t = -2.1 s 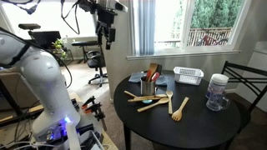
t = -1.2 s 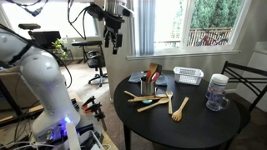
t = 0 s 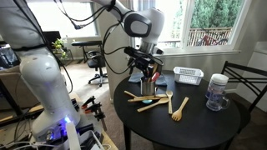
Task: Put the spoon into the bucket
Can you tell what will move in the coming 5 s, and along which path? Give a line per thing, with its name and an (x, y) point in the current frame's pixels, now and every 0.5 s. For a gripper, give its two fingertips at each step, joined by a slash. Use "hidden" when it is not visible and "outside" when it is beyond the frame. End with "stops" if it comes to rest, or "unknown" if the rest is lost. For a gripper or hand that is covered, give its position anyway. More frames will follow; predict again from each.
gripper: (143, 82)/(131, 75) (154, 94)/(142, 87) (160, 92)/(148, 86) (158, 93)/(146, 88) (159, 96)/(149, 90) (165, 108)/(157, 101) (171, 111)/(163, 105) (177, 109)/(166, 105) (181, 106)/(170, 105) (179, 96)/(168, 97) (174, 97)/(164, 98)

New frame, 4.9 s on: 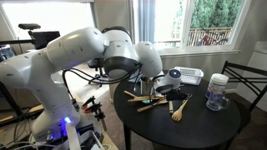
gripper: (175, 95)/(165, 96) (174, 98)/(164, 99) (174, 101)/(164, 101) (176, 101)/(165, 100) (177, 99)/(167, 98) (181, 101)/(170, 101) (180, 102)/(169, 101) (177, 100)/(167, 100) (176, 100)/(168, 100) (175, 100)/(172, 100) (174, 99)/(172, 99)

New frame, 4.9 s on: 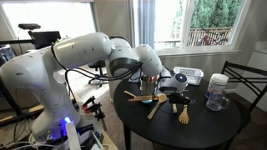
small pale wooden spoon: (173, 101) (174, 101) (174, 101) (174, 101) (174, 101) (172, 101) (171, 100) (171, 100) (172, 100) (173, 98) (174, 94)
gripper: (174, 99)/(172, 99) (175, 91)/(175, 91) (176, 90)/(171, 90) (176, 98)/(166, 97) (177, 101)/(166, 100) (174, 101)/(164, 99) (173, 100)/(163, 98) (176, 102)/(166, 100) (175, 101)/(169, 101) (174, 101)/(171, 101) (175, 99)/(173, 99)

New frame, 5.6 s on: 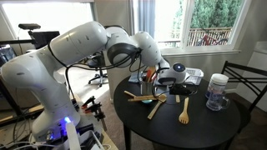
small pale wooden spoon: (176, 90) (175, 81) (169, 75) (164, 71) (160, 67) (155, 65) (151, 65) (148, 65) stops
gripper: (178, 92)/(175, 91) (178, 82)/(176, 83) (174, 76)/(171, 77) (173, 68)/(171, 68) (172, 61)/(169, 62) (165, 56)/(162, 57) (154, 57)/(151, 58) (149, 60)/(147, 60) (147, 63)/(145, 63) (146, 66)/(144, 66) (146, 66)/(144, 67)

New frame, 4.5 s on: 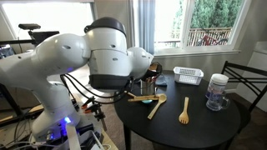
small pale wooden spoon: (146, 65) (146, 65) (146, 64) (145, 64) hidden hidden hidden hidden (144, 75) stops
gripper: (146, 66)/(144, 66) (146, 66)/(144, 67) (146, 67)/(143, 67) (145, 66)/(143, 67) (147, 66)/(141, 68) (149, 66)/(140, 69) (152, 70)/(143, 73) (154, 67)/(145, 72) (152, 66)/(144, 72) (151, 68)/(145, 74) (146, 68)/(140, 75)

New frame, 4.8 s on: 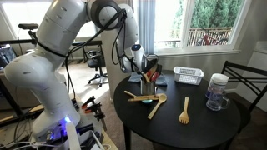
small pale wooden spoon: (143, 73) (143, 73) (144, 74) (145, 75) (145, 75) (146, 76) (146, 76) (146, 76) (152, 75) (154, 75) (154, 75)
gripper: (148, 68)/(142, 74) (145, 68)/(139, 74) (149, 67)/(142, 73) (148, 68)/(140, 72) (150, 68)/(143, 72) (148, 67)/(140, 71) (147, 68)/(140, 71) (146, 69)/(142, 71) (148, 68)/(146, 69) (149, 66)/(148, 66) (149, 64)/(148, 64)

